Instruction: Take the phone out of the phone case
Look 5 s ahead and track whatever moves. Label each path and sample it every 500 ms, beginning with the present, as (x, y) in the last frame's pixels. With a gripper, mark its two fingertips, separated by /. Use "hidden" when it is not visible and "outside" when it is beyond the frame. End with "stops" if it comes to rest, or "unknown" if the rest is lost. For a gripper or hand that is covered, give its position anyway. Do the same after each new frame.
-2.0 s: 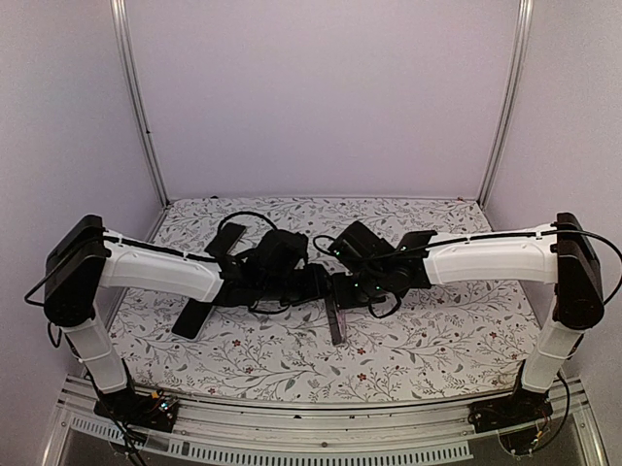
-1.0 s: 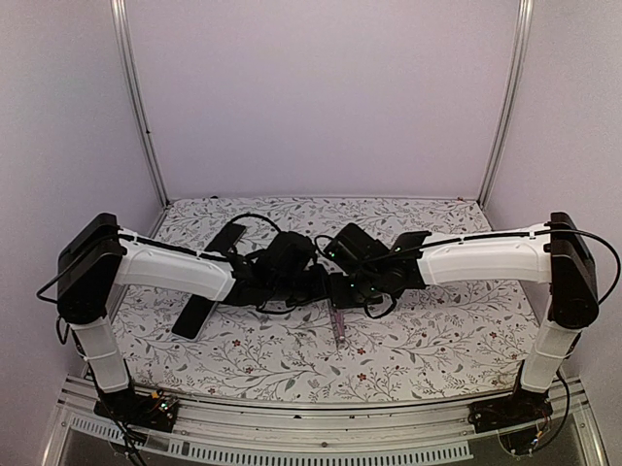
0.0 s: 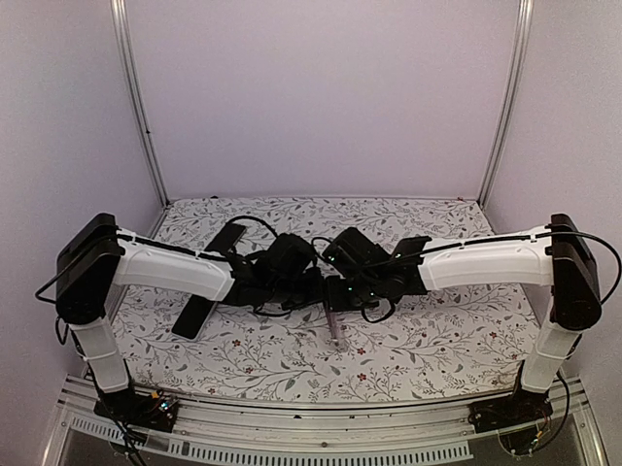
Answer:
pink phone with black screen: (331, 316) (320, 309) (318, 306) (317, 305) (305, 303) (298, 299) (293, 295) (292, 294) (293, 296) (295, 301) (300, 307)
clear phone case with white ring: (333, 317) (322, 310) (320, 307) (320, 306) (308, 303) (300, 299) (295, 295) (294, 294) (295, 296) (297, 301) (303, 307)
robot's left gripper: (320, 291)/(325, 289) (306, 282)/(310, 280) (306, 280)/(310, 278) (307, 278)/(311, 277) (304, 282)/(308, 282) (287, 269)/(291, 270) (295, 276)/(299, 279) (294, 273)/(298, 276) (294, 275)/(299, 278) (295, 283)/(300, 286) (299, 289)/(303, 292)
robot's right gripper: (331, 300)/(335, 300) (322, 293)/(325, 292) (321, 291)/(324, 291) (318, 286)/(328, 285) (321, 277)/(339, 277) (318, 245)/(342, 248) (303, 256)/(327, 259) (302, 258)/(325, 261) (306, 259)/(319, 262) (311, 267)/(320, 270) (315, 271)/(328, 274)

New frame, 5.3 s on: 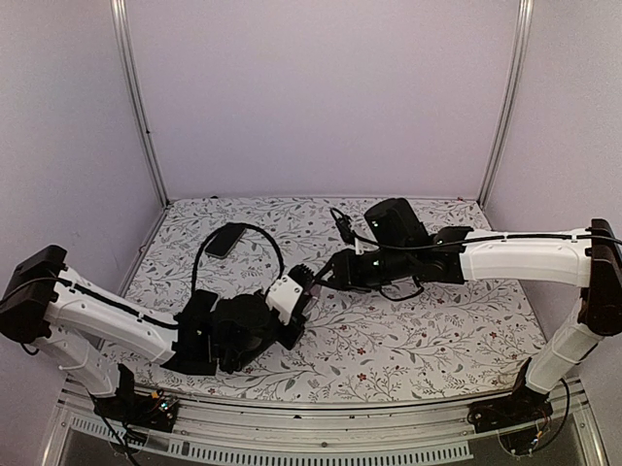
pink phone with black screen: (303, 310) (307, 315) (312, 317) (318, 318) (324, 319) (326, 320) (328, 314) (323, 302) (300, 291) (277, 293) (268, 293)
clear phone case with white ring: (306, 311) (310, 317) (315, 319) (321, 320) (327, 322) (329, 324) (333, 336) (331, 341) (330, 341) (329, 340) (329, 333)
robot's left gripper: (305, 292)/(309, 295) (306, 296)/(310, 299) (311, 303)/(314, 306) (319, 302)/(323, 305) (324, 303)/(328, 307) (325, 305)/(329, 309) (336, 299)/(340, 302) (328, 286)/(332, 289) (300, 269)/(304, 271) (271, 269)/(275, 270) (260, 268)/(265, 269)
robot's right gripper: (316, 281)/(330, 283) (316, 291)/(330, 293) (321, 300)/(334, 301) (328, 301)/(340, 302) (334, 300)/(344, 302) (340, 298)/(346, 300) (367, 326)/(369, 327) (365, 325)/(371, 325) (353, 324)/(365, 323) (357, 327)/(367, 325) (358, 323)/(359, 322)

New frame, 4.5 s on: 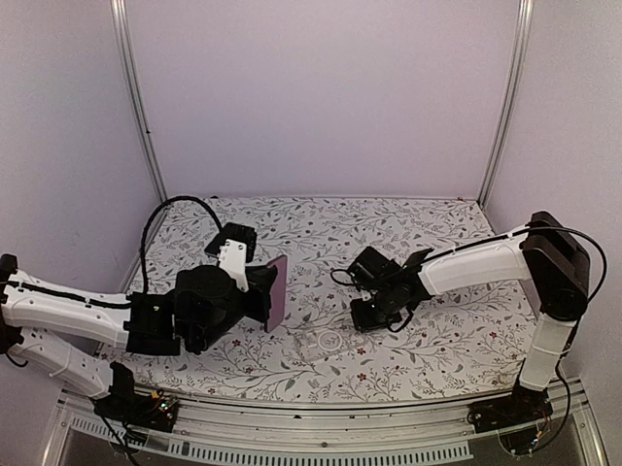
clear phone case with white ring: (329, 340) (329, 333) (368, 281) (437, 250) (445, 260) (448, 265) hidden (448, 265) stops
robot's left gripper: (270, 269)/(274, 270) (260, 268)/(264, 269) (259, 270)/(263, 272) (260, 273)/(265, 274) (263, 278)/(267, 279) (264, 280)/(268, 281) (260, 269)/(264, 269) (262, 265)/(266, 263) (263, 275)/(266, 273) (259, 279)/(263, 276) (261, 281)/(265, 278)
robot's right gripper: (356, 326)/(365, 324) (358, 322)/(360, 322) (401, 282)/(403, 283) (458, 269)/(459, 270) (464, 280)/(465, 286) (466, 275)/(468, 286) (430, 271)/(441, 282) (333, 267)/(366, 270) (260, 303)/(298, 284) (273, 319)/(301, 301) (278, 318)/(299, 304)

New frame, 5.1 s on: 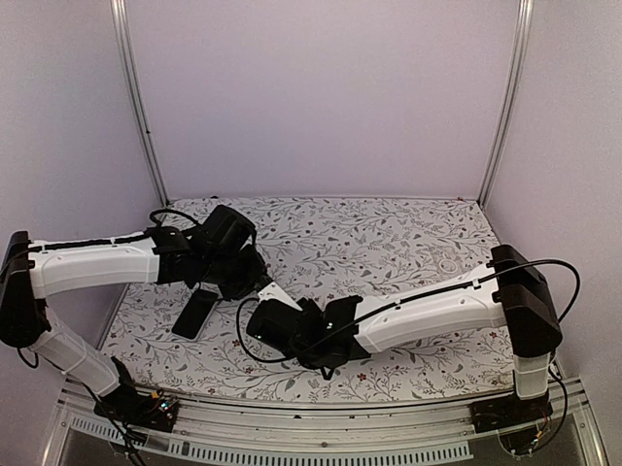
pink phone with black screen: hidden hidden hidden (326, 270) (346, 241) (342, 251) (341, 254) (342, 260) stops
robot's left gripper: (263, 281)/(267, 278) (266, 279)/(269, 276) (248, 264)/(275, 238) (220, 253)/(247, 228) (220, 264)/(243, 243) (217, 265)/(238, 245) (216, 268)/(238, 248) (219, 271)/(242, 251) (223, 274)/(247, 255) (222, 253)/(252, 238) (206, 230)/(240, 221)
robot's right gripper: (282, 319)/(299, 307) (293, 313)/(297, 310) (301, 312)/(305, 309) (345, 279)/(349, 279) (346, 247)/(348, 249) (342, 256)/(344, 258) (341, 259)/(344, 262) (342, 265)/(349, 273) (348, 267)/(359, 276) (354, 263)/(375, 273) (363, 234)/(394, 245)

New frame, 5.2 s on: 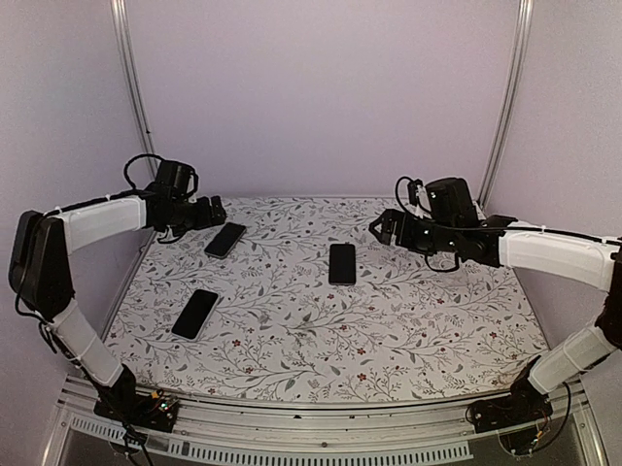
black phone in a thin case: (225, 240) (225, 240) (225, 240) (225, 240) (226, 240) (227, 242) (228, 244) (229, 245) (240, 251) (277, 264) (317, 282)
robot's left gripper: (193, 225)/(225, 215) (182, 227)/(212, 221) (192, 238)/(220, 235) (206, 235)/(234, 235) (212, 241)/(241, 245) (213, 240)/(237, 244) (214, 241)/(237, 245) (216, 246)/(240, 249) (224, 251)/(249, 254) (263, 261)/(289, 271) (302, 276)/(326, 296)
robot's right gripper: (370, 227)/(403, 237) (381, 222)/(413, 232) (381, 226)/(413, 237) (379, 236)/(412, 246) (380, 237)/(412, 247) (381, 241)/(413, 251) (381, 241)/(413, 250) (381, 238)/(413, 248) (380, 246)/(411, 255) (356, 251)/(384, 261) (341, 257)/(364, 267)

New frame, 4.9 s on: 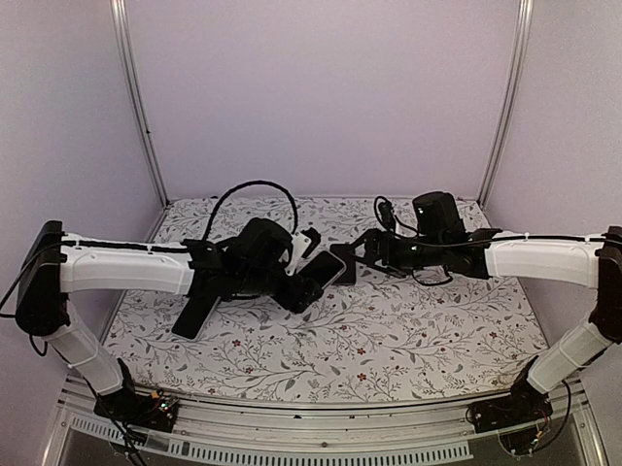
black phone in a thin case: (314, 279) (328, 292) (332, 289) (329, 287) (327, 278) (326, 261) (324, 246) (323, 235) (323, 227) stops
robot's left gripper: (295, 274)/(320, 293) (310, 281)/(333, 305) (313, 280)/(336, 305) (309, 273)/(338, 303) (289, 266)/(321, 286) (277, 262)/(301, 261) (290, 264)/(302, 254) (301, 255)/(299, 245) (300, 245)/(299, 244) stops
robot's right gripper: (344, 253)/(368, 263) (340, 263)/(356, 272) (341, 275)/(347, 279) (341, 275)/(343, 276) (344, 266)/(347, 267) (343, 250)/(345, 252) (344, 237)/(346, 238) (344, 222)/(346, 224) (347, 216)/(349, 221) (366, 215)/(372, 226) (368, 221)/(373, 227)

